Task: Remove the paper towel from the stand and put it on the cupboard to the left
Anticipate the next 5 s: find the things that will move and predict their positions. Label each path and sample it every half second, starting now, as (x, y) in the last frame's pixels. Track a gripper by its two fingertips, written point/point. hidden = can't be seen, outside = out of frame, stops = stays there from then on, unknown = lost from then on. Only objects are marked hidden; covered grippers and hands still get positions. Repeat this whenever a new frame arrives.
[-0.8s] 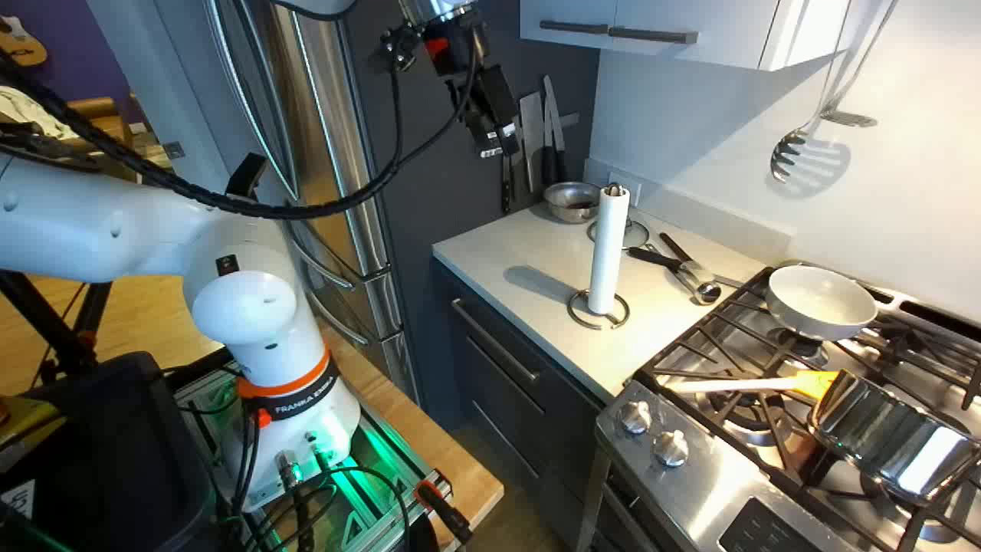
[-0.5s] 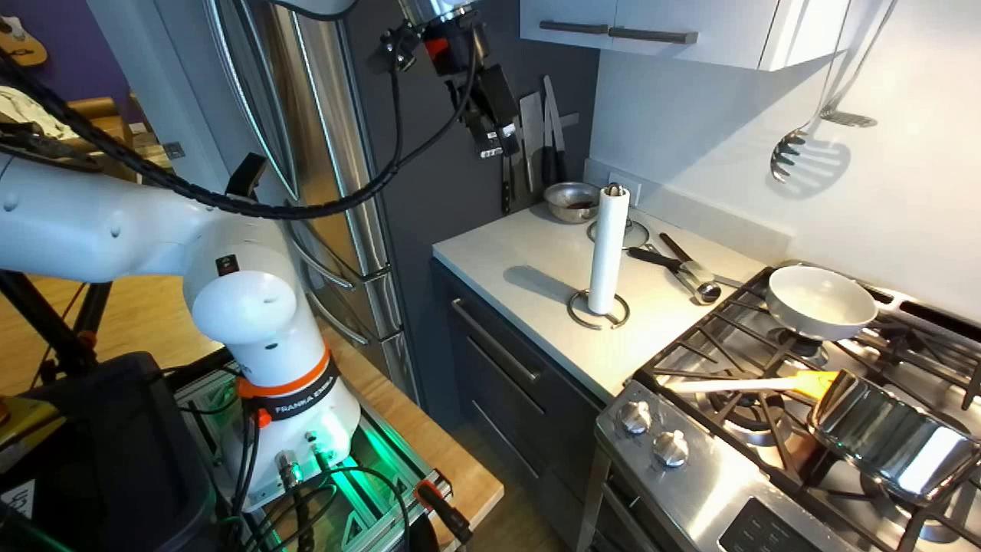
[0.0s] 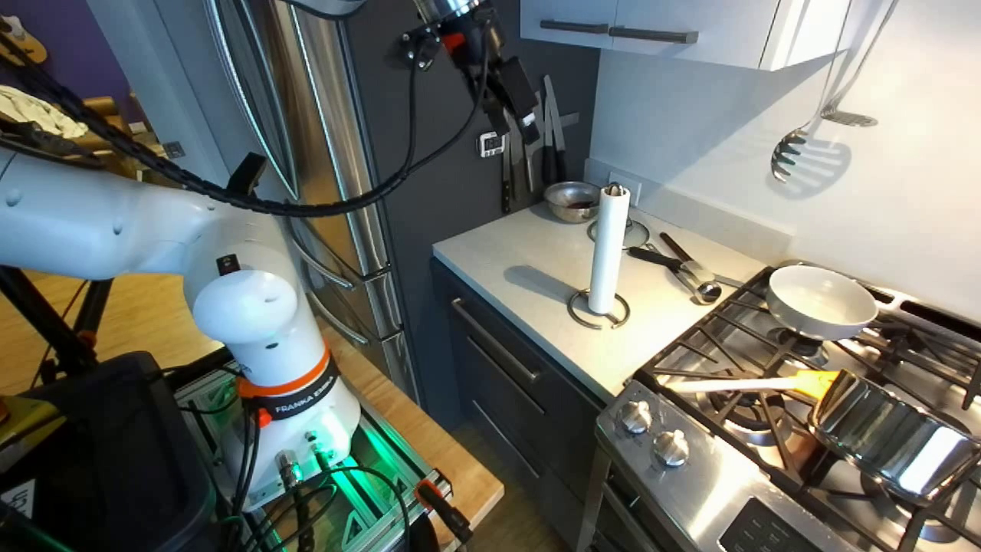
white paper towel roll: (607, 251) (607, 251) (607, 251) (607, 251) (607, 251) (607, 251) (607, 251) (610, 245) (613, 238) (615, 220) (617, 179)
gripper: (537, 143)/(509, 137) (570, 172)/(542, 151) (598, 187)/(567, 170) (621, 196)/(585, 181) (630, 204)/(591, 190) (634, 202)/(594, 189) (627, 205)/(602, 197) (626, 204)/(607, 199) (629, 199)/(610, 193) (635, 180)/(616, 175) (639, 139)/(618, 136)

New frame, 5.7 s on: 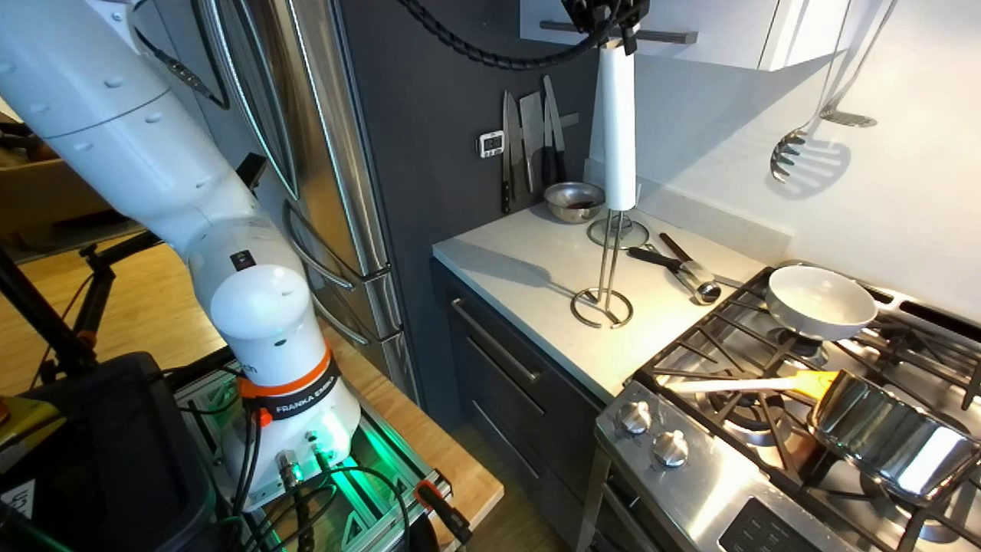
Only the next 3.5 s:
white paper towel roll: (619, 126) (590, 134) (561, 141) (533, 151) (535, 179) (537, 208) (538, 233) (538, 233)
gripper: (634, 53)/(611, 57) (618, 12)/(594, 19) (592, 15)/(569, 21) (549, 98)/(530, 98) (543, 162)/(526, 161) (545, 182)/(528, 181) (557, 162)/(526, 161) (558, 131)/(521, 128)

